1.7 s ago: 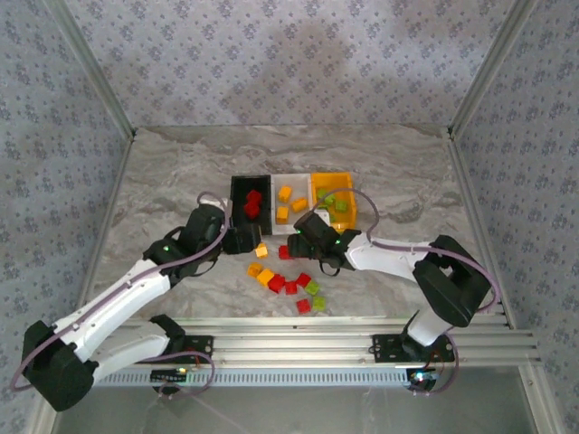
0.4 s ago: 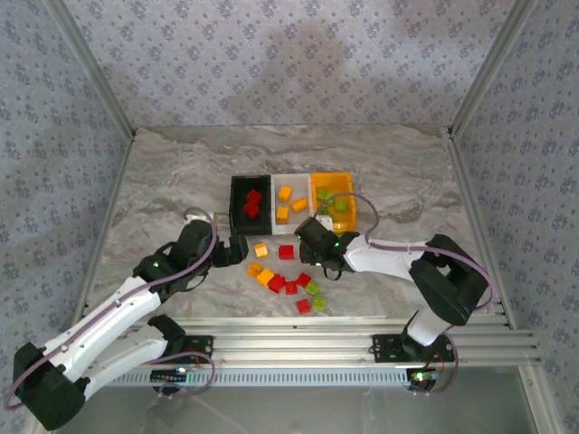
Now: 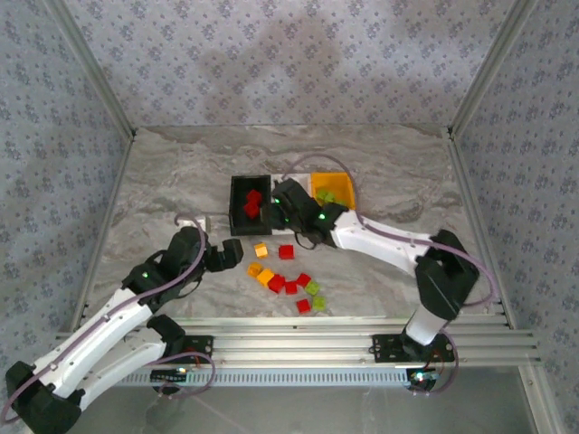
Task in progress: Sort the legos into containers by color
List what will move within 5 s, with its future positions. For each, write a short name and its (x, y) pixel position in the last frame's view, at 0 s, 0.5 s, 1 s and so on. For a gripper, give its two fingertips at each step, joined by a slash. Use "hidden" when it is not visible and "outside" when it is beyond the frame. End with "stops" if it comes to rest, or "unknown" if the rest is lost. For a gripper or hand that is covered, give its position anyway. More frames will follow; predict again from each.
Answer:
red lego brick: (286, 252) (286, 252) (286, 252) hidden hidden hidden hidden hidden (260, 194) stops
robot's left gripper: (206, 251)/(236, 245) (204, 258)/(234, 252) (211, 255)/(242, 251) (266, 245)/(292, 250) (276, 249)/(296, 254) (280, 250)/(292, 254) (248, 211)/(261, 210) (246, 188)/(267, 185) (234, 189)/(264, 182) (208, 226)/(238, 217) (207, 228)/(236, 218)
robot's right gripper: (269, 213)/(283, 211) (241, 198)/(258, 196) (247, 186)/(273, 184) (311, 219)/(338, 221) (331, 222)/(358, 226) (334, 225)/(361, 230) (335, 227)/(362, 232) (332, 229)/(359, 234) (289, 259)/(314, 248) (269, 287)/(287, 268) (275, 289)/(283, 279)

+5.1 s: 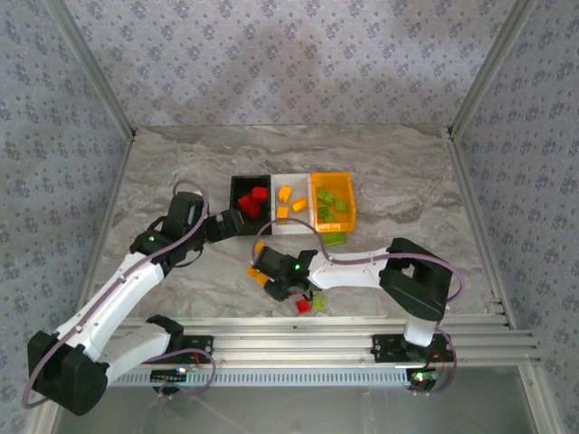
red lego brick: hidden (269, 244) hidden (242, 217) (242, 217) (242, 217) (242, 217) (242, 217) hidden (242, 217) (242, 217)
red lego brick: (290, 288) (290, 288) (290, 288) (290, 288) hidden hidden hidden hidden hidden hidden (256, 220)
robot's left gripper: (206, 229)/(235, 219) (199, 240)/(228, 229) (198, 250)/(226, 238) (202, 251)/(230, 240) (252, 258)/(279, 262) (278, 279)/(300, 290) (282, 283)/(298, 292) (283, 281)/(294, 287) (245, 221)/(256, 221) (241, 208)/(257, 205) (252, 202)/(282, 201)
robot's right gripper: (274, 288)/(283, 278) (265, 248)/(275, 240) (249, 206)/(260, 204) (242, 201)/(265, 199) (295, 218)/(319, 219) (330, 223)/(355, 229) (340, 222)/(365, 229) (342, 223)/(366, 230) (343, 224)/(367, 232) (343, 225)/(367, 233) (329, 241)/(354, 245)

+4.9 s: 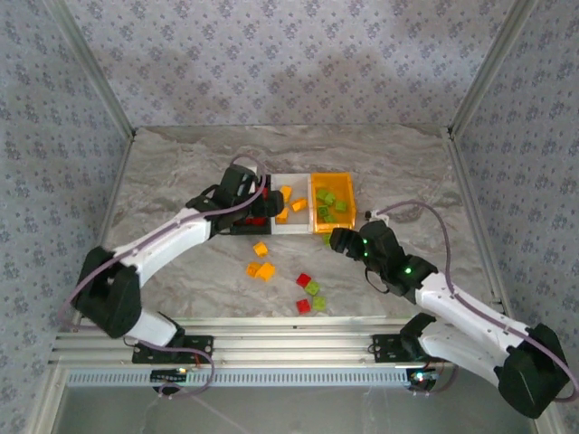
red lego brick: (303, 280) hidden hidden hidden hidden (261, 213) stops
robot's left gripper: (250, 203)/(278, 200) (232, 238)/(262, 236) (221, 245)/(251, 240) (219, 246)/(249, 241) (214, 254)/(243, 248) (209, 259)/(238, 253) stops
robot's right gripper: (336, 233)/(361, 240) (291, 272)/(316, 263) (296, 286)/(316, 275) (298, 278)/(307, 273) (261, 218)/(271, 215) (241, 195)/(261, 190) (259, 219)/(282, 212) (302, 281)/(327, 273) (309, 287)/(328, 282) (318, 282)/(328, 280) (326, 226)/(336, 227)

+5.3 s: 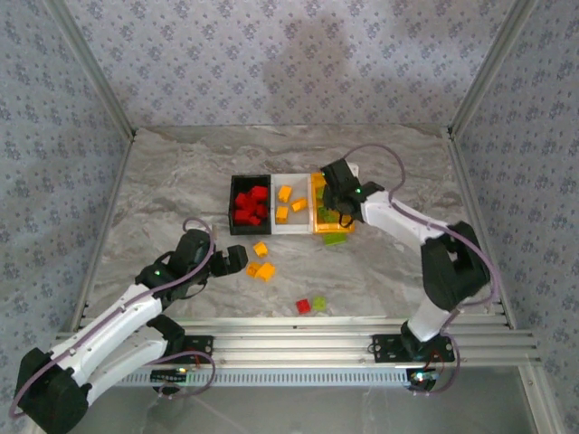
orange lego brick: (261, 249) (261, 249) (261, 249) hidden hidden hidden hidden (297, 217) stops
robot's left gripper: (214, 260)/(242, 253) (217, 261)/(246, 255) (239, 253)/(266, 254) (244, 245)/(267, 249) (254, 248)/(265, 250) (271, 218)/(282, 220) (278, 196)/(294, 197) (280, 186)/(308, 187) (249, 233)/(279, 235) (217, 255)/(248, 252) (214, 256)/(245, 252)
robot's right gripper: (331, 197)/(341, 198) (321, 184)/(342, 188) (318, 209)/(342, 212) (327, 210)/(351, 214) (332, 210)/(357, 214) (339, 216)/(363, 222) (343, 222)/(367, 228) (332, 233)/(357, 237) (311, 266)/(335, 262) (291, 299)/(311, 286) (293, 308)/(308, 295)

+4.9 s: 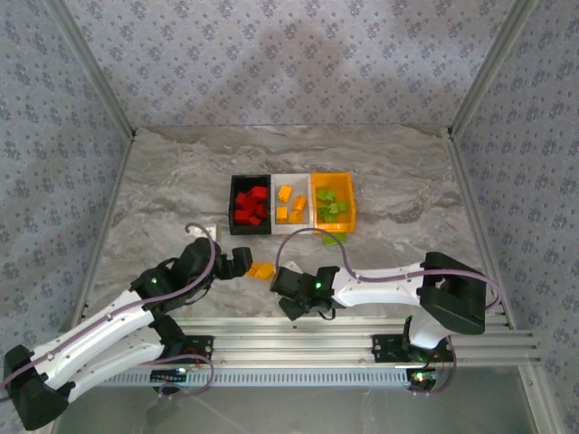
orange lego brick: (266, 271) (266, 271) (266, 271) (266, 271) (266, 271) (266, 271) (266, 271) (269, 269) (275, 254) hidden (289, 203)
robot's left gripper: (215, 255)/(246, 251) (213, 256)/(243, 251) (212, 255)/(243, 251) (207, 256)/(238, 251) (202, 259)/(233, 253) (219, 257)/(251, 255) (206, 253)/(238, 248) (202, 259)/(234, 253) (205, 259)/(236, 253) (211, 259)/(242, 255) (218, 261)/(249, 260)
robot's right gripper: (290, 305)/(306, 292) (301, 309)/(310, 301) (306, 276)/(314, 271) (266, 211)/(274, 208) (237, 203)/(256, 197) (264, 208)/(288, 201) (264, 278)/(286, 263) (266, 272)/(276, 263) (275, 243)/(286, 236) (284, 194)/(296, 192) (275, 192)/(299, 191)

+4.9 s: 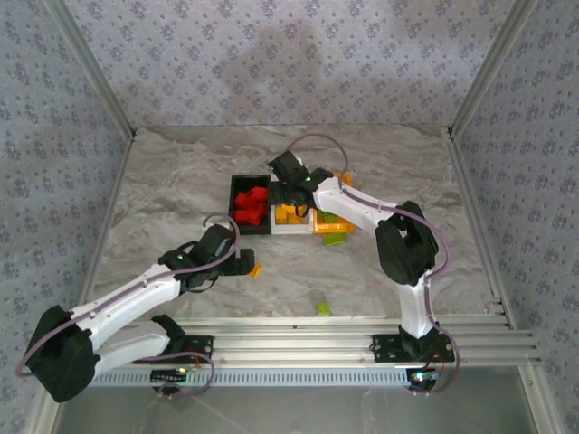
green lego brick: (323, 309) (323, 309) (323, 309) (323, 309) (323, 309) (323, 309) hidden hidden hidden hidden (321, 187)
orange lego brick: (253, 269) hidden hidden hidden hidden (291, 216) stops
robot's left gripper: (216, 259)/(247, 257) (233, 262)/(260, 264) (243, 265)/(257, 268) (267, 244)/(276, 245) (292, 199)/(302, 200) (288, 192)/(314, 193) (256, 232)/(287, 235) (229, 254)/(260, 253) (224, 261)/(255, 260) (219, 264)/(250, 261) (214, 264)/(245, 260)
robot's right gripper: (276, 195)/(298, 194) (292, 196)/(318, 197) (314, 217)/(341, 220) (326, 232)/(353, 235) (338, 243)/(365, 248) (332, 255)/(359, 258) (310, 302)/(336, 295) (320, 309)/(330, 306) (326, 240)/(335, 240) (321, 190)/(341, 192) (320, 213)/(349, 213)

